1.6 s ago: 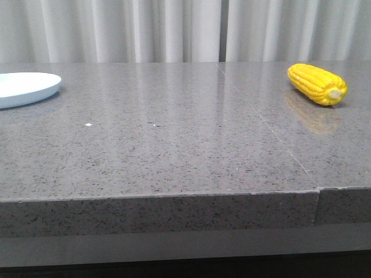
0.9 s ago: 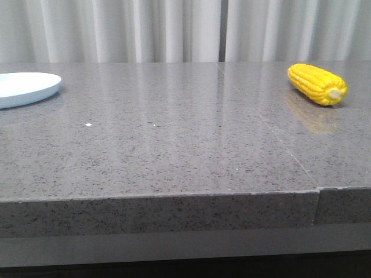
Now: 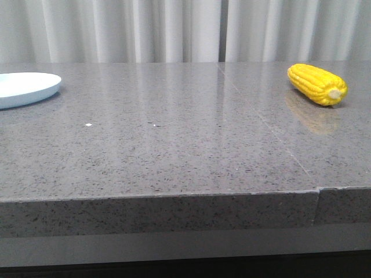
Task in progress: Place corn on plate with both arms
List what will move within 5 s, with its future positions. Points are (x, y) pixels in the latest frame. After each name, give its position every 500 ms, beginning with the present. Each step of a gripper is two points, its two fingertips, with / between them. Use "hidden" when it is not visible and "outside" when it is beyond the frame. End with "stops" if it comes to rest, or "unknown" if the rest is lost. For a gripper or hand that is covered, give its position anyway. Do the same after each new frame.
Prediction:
light blue plate: (5, 90) (5, 90) (5, 90) (5, 90) (5, 90) (5, 90) (9, 88) (77, 83) (166, 81) (176, 93) (183, 101)
robot's left gripper: outside outside outside outside outside outside outside (23, 44)/(24, 44) (122, 61)/(123, 61) (115, 80)/(131, 74) outside

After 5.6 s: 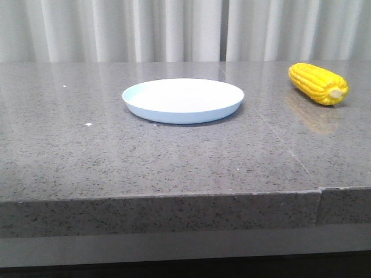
yellow corn cob: (318, 84) (318, 84) (318, 84) (306, 64) (284, 30) (252, 13) (184, 68) (179, 89) stops
robot's right gripper: outside outside (331, 45)/outside (296, 77)/(333, 79) (305, 59)/(329, 61) outside (166, 64)/(191, 68) (161, 68)/(195, 74) outside outside outside

